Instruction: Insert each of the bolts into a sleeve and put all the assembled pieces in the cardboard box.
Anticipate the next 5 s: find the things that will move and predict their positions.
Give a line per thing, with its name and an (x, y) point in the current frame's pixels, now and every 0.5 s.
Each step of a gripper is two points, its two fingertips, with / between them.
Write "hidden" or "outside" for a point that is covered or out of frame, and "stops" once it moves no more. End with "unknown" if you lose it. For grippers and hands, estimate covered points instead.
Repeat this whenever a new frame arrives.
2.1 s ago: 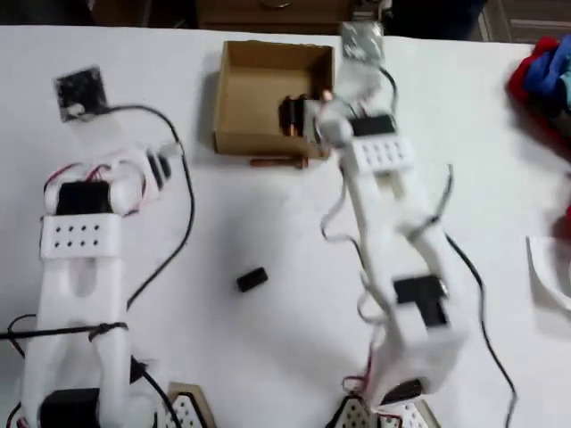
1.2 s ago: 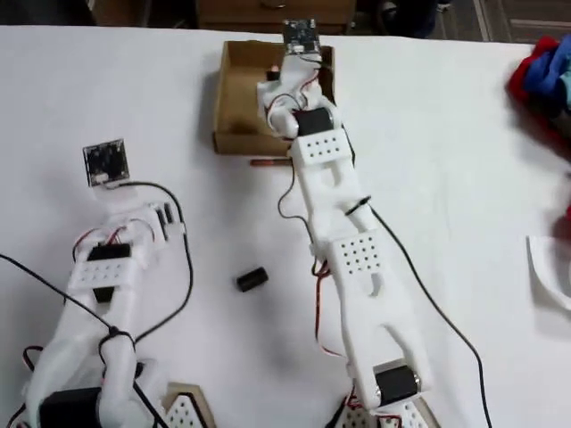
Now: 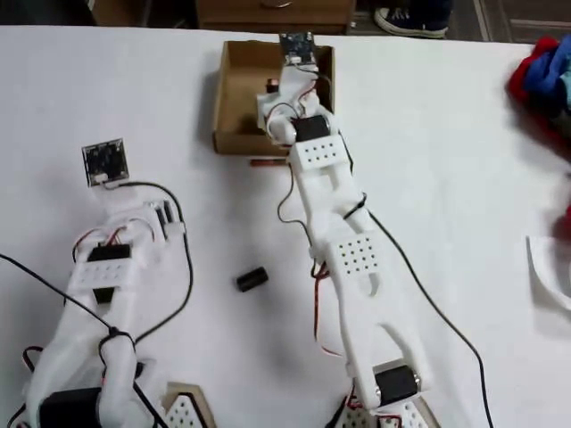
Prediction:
assembled bolt with black sleeve: (275, 103) (270, 113) hidden (277, 116) stops
left gripper: (141, 234)/(155, 230) (141, 234)/(155, 230) (141, 234)/(155, 230) (141, 234)/(155, 230) (137, 234)/(152, 230) (114, 237)/(127, 231) (67, 245)/(79, 235) (58, 245)/(70, 235) stops
right gripper: (268, 102)/(282, 100) (263, 111)/(277, 110) (265, 108)/(284, 107) (293, 115)/(313, 113) (289, 160)/(308, 153) (267, 222)/(283, 209) (239, 257)/(253, 240) (240, 290)/(250, 267) (240, 295)/(248, 273) (244, 270)/(252, 256) (260, 248)/(269, 235)

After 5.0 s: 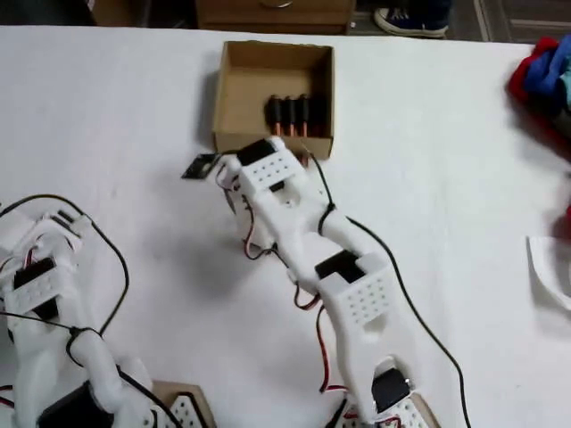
left gripper: (58, 245)/(70, 235) (58, 245)/(70, 235) (58, 245)/(70, 235) (95, 240)/(109, 233) (200, 212)/(212, 220) (238, 192)/(248, 206) (255, 177)/(263, 192) (271, 161)/(278, 178) (279, 164)/(282, 184) (279, 164)/(281, 184) (275, 158)/(278, 177)
right gripper: (260, 248)/(269, 235) (269, 246)/(279, 235) (272, 240)/(283, 228) (326, 221)/(339, 213) (377, 237)/(392, 233) (390, 241)/(405, 239) (394, 240)/(409, 239) (398, 239)/(413, 239) stops

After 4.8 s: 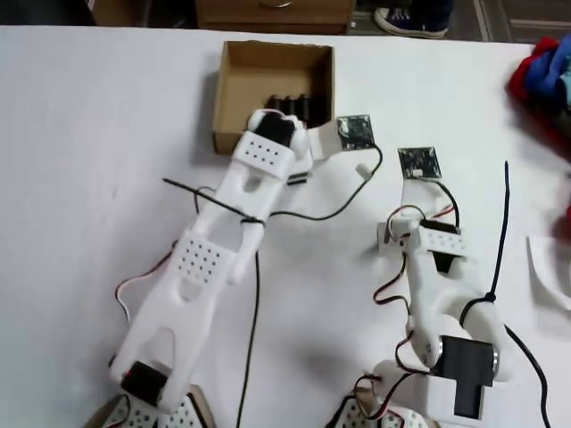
left gripper: (275, 156)/(279, 175) (274, 161)/(277, 179) (282, 160)/(285, 179) (276, 157)/(281, 176) (276, 163)/(278, 182) (283, 166)/(284, 185) (285, 162)/(288, 181) (275, 157)/(279, 176) (275, 168)/(277, 182) (277, 179)/(277, 189) (277, 178)/(276, 187)

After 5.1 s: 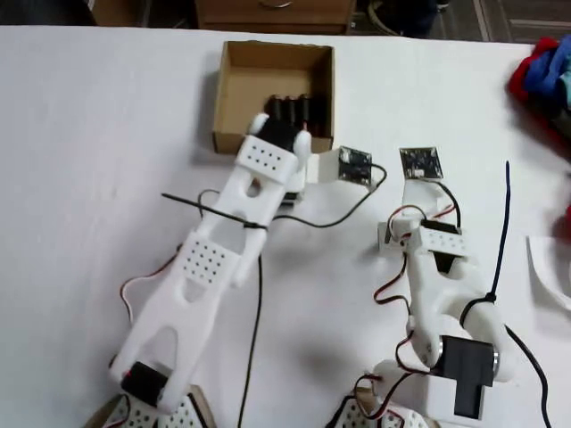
black sleeve: hidden hidden hidden (418, 218) (418, 219) (389, 218) (359, 216) (343, 211) (346, 203) (349, 194) (348, 198)
copper bolt: (276, 183) (279, 191) hidden hidden (255, 150) (265, 154) (276, 158) (292, 158) (316, 152) (341, 146) (348, 148)
left gripper: (277, 178)/(277, 187) (281, 185)/(282, 194) (290, 141)/(295, 148) (270, 122)/(279, 125) (251, 147)/(260, 150) (261, 152)/(271, 153) (271, 156)/(281, 155) (286, 156)/(297, 155) (311, 150)/(322, 150) (335, 144)/(346, 144) (343, 145)/(353, 146)
right gripper: (399, 239)/(414, 239) (399, 239)/(414, 239) (404, 237)/(419, 239) (409, 219)/(425, 222) (409, 221)/(426, 224) (379, 220)/(397, 222) (350, 219)/(368, 220) (333, 214)/(352, 214) (336, 202)/(355, 201) (339, 191)/(359, 188) (339, 196)/(358, 193)

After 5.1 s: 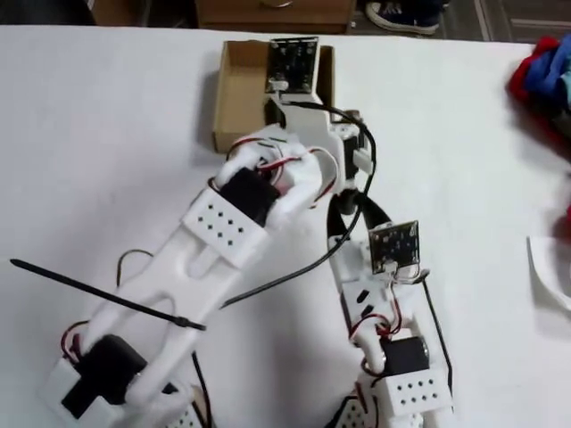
black sleeve: (348, 199) (346, 201) (345, 210) hidden (345, 210) (350, 174) (354, 137) (358, 107) hidden (265, 86) (264, 96)
copper bolt: (350, 149) (346, 159) (346, 169) (354, 205) (345, 210) (350, 173) (354, 136) (358, 106) hidden (265, 89) (264, 100)
left gripper: (344, 146)/(355, 147) (341, 156)/(352, 157) (341, 166)/(352, 167) (349, 195)/(360, 201) (323, 182)/(345, 182) (265, 196)/(287, 197) (208, 209)/(228, 211) (162, 221)/(181, 224) (162, 224)/(182, 227) stops
right gripper: (338, 197)/(358, 193) (336, 200)/(356, 196) (335, 210)/(355, 206) (335, 214)/(355, 211) (335, 211)/(355, 210) (340, 175)/(360, 173) (344, 138)/(365, 136) (340, 104)/(361, 102) (307, 83)/(324, 81) (272, 80)/(287, 81) (256, 96)/(271, 96)

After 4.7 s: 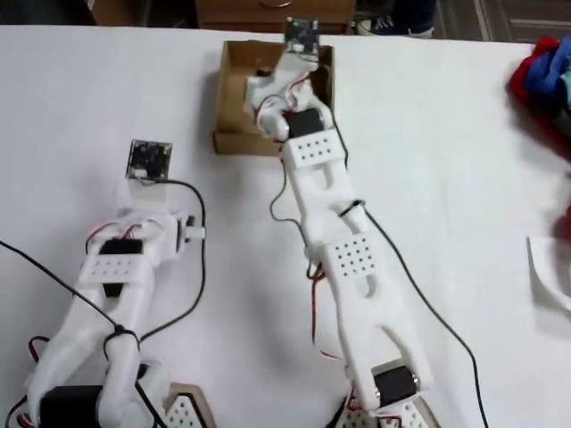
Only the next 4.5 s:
black sleeve: (265, 86) (263, 101) (252, 113) (237, 124) hidden hidden (237, 124) stops
copper bolt: (265, 89) (263, 105) (254, 117) (241, 128) hidden hidden (241, 128) stops
left gripper: (162, 226)/(182, 228) (162, 226)/(182, 228) (162, 226)/(182, 228) (162, 226)/(182, 228) (162, 226)/(182, 228) (162, 224)/(181, 226) (161, 219)/(180, 222) (152, 242)/(173, 243) (161, 274)/(179, 275) (171, 279)/(186, 281)
right gripper: (258, 85)/(272, 86) (256, 102)/(270, 102) (258, 105)/(274, 105) (258, 106)/(278, 106) (242, 116)/(261, 114) (245, 112)/(264, 108) (285, 78)/(304, 77) (286, 62)/(307, 60) (333, 108)/(360, 106) (387, 206)/(409, 208)

